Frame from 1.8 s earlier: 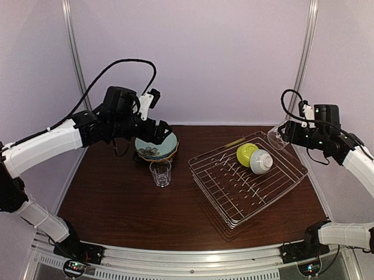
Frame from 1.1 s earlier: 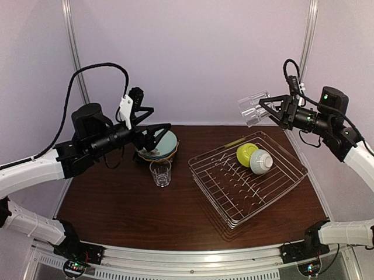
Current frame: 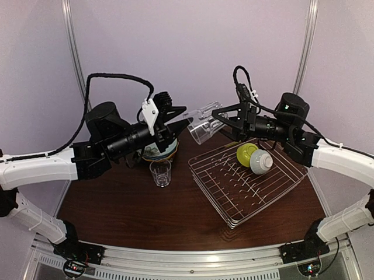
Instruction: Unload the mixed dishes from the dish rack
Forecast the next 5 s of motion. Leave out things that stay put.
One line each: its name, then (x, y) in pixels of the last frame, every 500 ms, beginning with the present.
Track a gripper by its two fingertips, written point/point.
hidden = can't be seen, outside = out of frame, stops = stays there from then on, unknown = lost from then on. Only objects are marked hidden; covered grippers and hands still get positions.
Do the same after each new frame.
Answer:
clear drinking glass: (206, 122) (205, 125) (167, 109) (130, 124) (128, 158) (132, 174) (135, 174) (137, 174) stops
robot's left gripper: (185, 109)/(192, 119) (185, 114)/(185, 115) (154, 103)/(154, 104) (113, 129)/(114, 129) (115, 163)/(116, 163) (122, 175)/(123, 175) (124, 175)/(129, 172) (127, 171)/(135, 167) (118, 146)/(136, 134) (118, 138)/(136, 127) (120, 135)/(137, 125)
robot's right gripper: (212, 114)/(211, 123) (212, 110)/(210, 124) (226, 108)/(229, 118) (228, 122)/(238, 128) (233, 128)/(247, 132) (238, 128)/(253, 131) (239, 128)/(254, 131) (242, 130)/(258, 133) (250, 145)/(269, 145) (252, 162)/(272, 161) (261, 159)/(278, 162)

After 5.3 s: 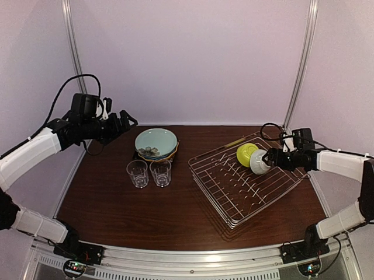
pale ceramic bowl: (261, 162) (261, 162) (261, 162) (261, 162) (263, 157) (260, 152) (246, 141) (229, 132) (222, 130) (218, 130) (183, 117)
robot's left gripper: (121, 134)/(137, 123) (121, 133)/(138, 123) (122, 133)/(138, 122) (125, 133)/(140, 122) (127, 134)/(143, 124) (146, 132)/(161, 128) (191, 132)/(201, 134) (212, 130)/(218, 133) (222, 132)/(222, 133) (220, 133)/(220, 133) (187, 118)/(188, 118)
robot's right gripper: (263, 158)/(277, 162) (262, 161)/(274, 164) (261, 161)/(272, 164) (263, 161)/(271, 163) (266, 156)/(274, 159) (265, 152)/(272, 154) (254, 140)/(259, 143) (237, 132)/(240, 135) (230, 129)/(233, 132) (230, 123)/(234, 129) (233, 124)/(238, 130)

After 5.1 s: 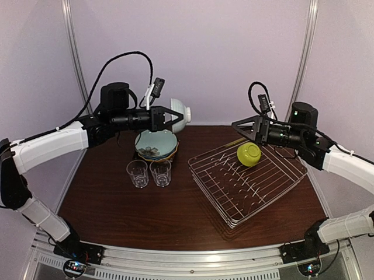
pale ceramic bowl: (178, 116) (127, 123) (109, 131) (111, 140) (111, 145) (111, 148) stops
robot's left gripper: (181, 116)/(182, 117) (135, 124)/(135, 124) (119, 131)/(119, 132) (121, 140)/(121, 140) (120, 148)/(120, 148) (119, 153)/(119, 153) (117, 152)/(123, 154) (112, 145)/(128, 152) (107, 103)/(127, 105) (114, 103)/(134, 105) (115, 103)/(135, 104)
robot's right gripper: (233, 125)/(239, 131) (233, 126)/(240, 131) (233, 131)/(242, 135) (233, 132)/(243, 135) (233, 133)/(243, 136) (233, 133)/(243, 136) (233, 133)/(243, 136) (237, 136)/(251, 137) (248, 136)/(268, 135) (243, 156)/(263, 151) (242, 158)/(256, 154)

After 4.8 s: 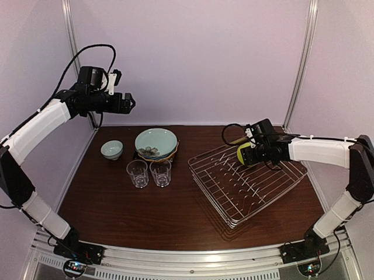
lime green bowl: (249, 155) (249, 155) (251, 154) (254, 152) (255, 152) (255, 152) (255, 151) (257, 151) (258, 150) (259, 144) (259, 132)
robot's left gripper: (115, 103)/(135, 104) (114, 103)/(134, 104) (114, 105)/(134, 106) (114, 105)/(134, 106) (114, 105)/(134, 105) (114, 104)/(134, 104) (115, 103)/(135, 102) (115, 103)/(135, 102) (115, 103)/(135, 102) (115, 101)/(135, 100) (123, 101)/(141, 101)
robot's right gripper: (243, 157)/(258, 152) (241, 158)/(253, 154) (247, 157)/(258, 152) (246, 157)/(264, 149) (244, 158)/(262, 150) (244, 158)/(263, 150) (244, 156)/(262, 147) (248, 154)/(261, 147) (249, 151)/(260, 145) (249, 144)/(261, 139) (251, 127)/(265, 124)

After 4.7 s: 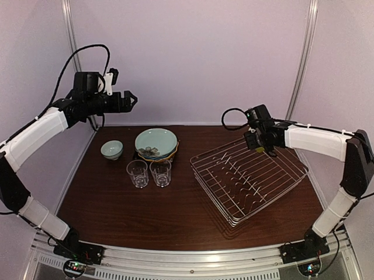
lime green bowl: (261, 141) (258, 124) (240, 121) (224, 122) (220, 120) (219, 116) (217, 117) (197, 109) (151, 102) (123, 112) (114, 128)
robot's left gripper: (118, 101)/(137, 100) (129, 100)/(145, 101) (150, 102)/(163, 107) (183, 111)/(194, 118) (196, 111)/(204, 115) (207, 110)/(211, 112) (209, 111)/(209, 111) (189, 107)/(189, 107) (137, 101)/(137, 100) (112, 116)/(112, 116) (100, 133)/(101, 133)
robot's right gripper: (250, 139)/(263, 135) (249, 122)/(262, 120) (236, 115)/(247, 115) (228, 118)/(234, 120) (228, 116)/(231, 119) (228, 113)/(229, 117) (227, 112)/(230, 118) (229, 116)/(237, 122) (231, 122)/(242, 127) (231, 126)/(243, 129) (231, 127)/(243, 130)

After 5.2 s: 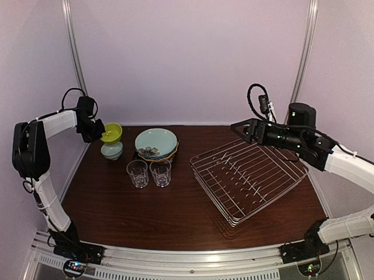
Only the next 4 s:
lime green bowl: (111, 133) (110, 141) (111, 143) (112, 144) stops
robot's left gripper: (100, 137)/(101, 137) (98, 146)/(99, 146) (102, 148)/(102, 147) (102, 148)/(102, 148) (100, 150)/(101, 149) (98, 151)/(104, 148) (93, 140)/(109, 130) (106, 96)/(126, 92) (141, 110)/(161, 116)
robot's right gripper: (232, 127)/(244, 130) (232, 127)/(244, 130) (232, 126)/(244, 130) (232, 127)/(244, 130) (232, 127)/(244, 130) (232, 127)/(244, 130) (231, 128)/(243, 131) (232, 118)/(246, 120) (231, 129)/(246, 128)

